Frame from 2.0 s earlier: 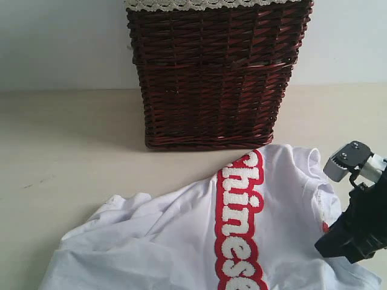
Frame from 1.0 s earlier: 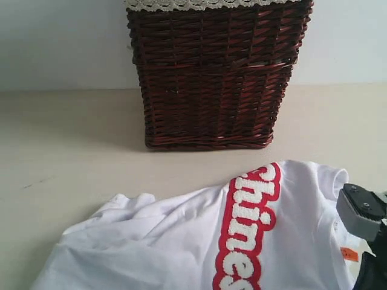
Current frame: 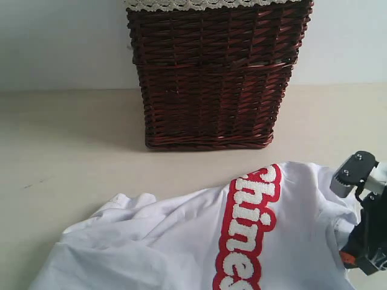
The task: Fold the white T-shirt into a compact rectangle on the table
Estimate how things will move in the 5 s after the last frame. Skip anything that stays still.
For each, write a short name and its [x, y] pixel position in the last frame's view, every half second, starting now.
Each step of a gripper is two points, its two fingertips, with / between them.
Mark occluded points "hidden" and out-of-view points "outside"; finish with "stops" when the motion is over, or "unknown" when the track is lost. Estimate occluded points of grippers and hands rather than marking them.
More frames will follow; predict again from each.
white T-shirt with red lettering: [223, 243] [224, 242] [225, 242] [236, 239] [250, 236] [254, 235] [254, 234] [238, 241] [213, 253] stops
robot's right gripper: [338, 261]/[353, 239] [345, 264]/[354, 240] [349, 238]/[350, 238] [377, 154]/[378, 153] [375, 161]/[376, 158] [381, 93]/outside [371, 198]/[381, 188] [314, 209]/[314, 208] outside [326, 170]/[341, 156] [359, 198]/[360, 198]

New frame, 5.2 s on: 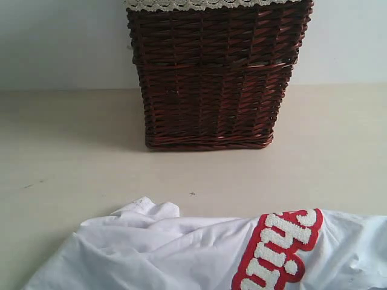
robot's right gripper: outside outside outside outside outside [386, 214]/outside [381, 232]/outside outside [355, 186]/[356, 186] [370, 276]/[371, 272] [358, 248]/[366, 223]

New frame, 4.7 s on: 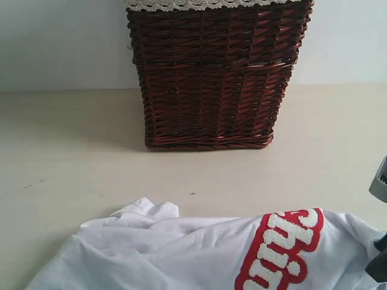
white T-shirt with red lettering: [213, 255] [213, 255] [213, 255] [213, 255] [213, 255] [222, 254] [258, 245] [261, 245] stops
robot's right gripper: [367, 276]/[375, 256] [386, 180]/outside outside outside outside outside outside outside outside outside outside

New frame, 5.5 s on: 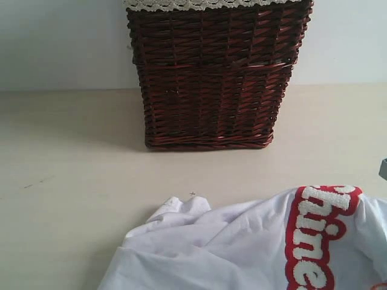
white T-shirt with red lettering: [261, 248] [261, 248] [261, 248] [261, 248] [261, 247] [257, 248] [253, 252] [253, 252] [253, 252] [253, 252] [259, 248]
robot's right gripper: outside [380, 210]/outside outside outside outside [362, 250]/[363, 249] outside outside outside outside outside

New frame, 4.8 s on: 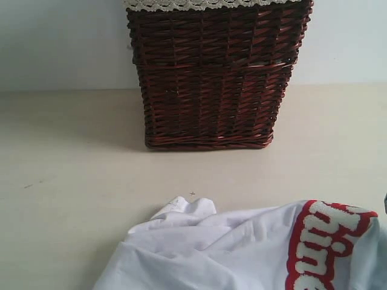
white T-shirt with red lettering: [253, 252] [269, 243] [281, 236] [281, 236] [281, 236] [281, 236] [281, 236] [285, 230] [293, 222] stops
robot's right gripper: outside outside outside outside [356, 238]/[379, 222] [369, 218]/[369, 218] outside [375, 202]/[375, 202] [376, 170]/[376, 169] [358, 179]/[362, 178] outside

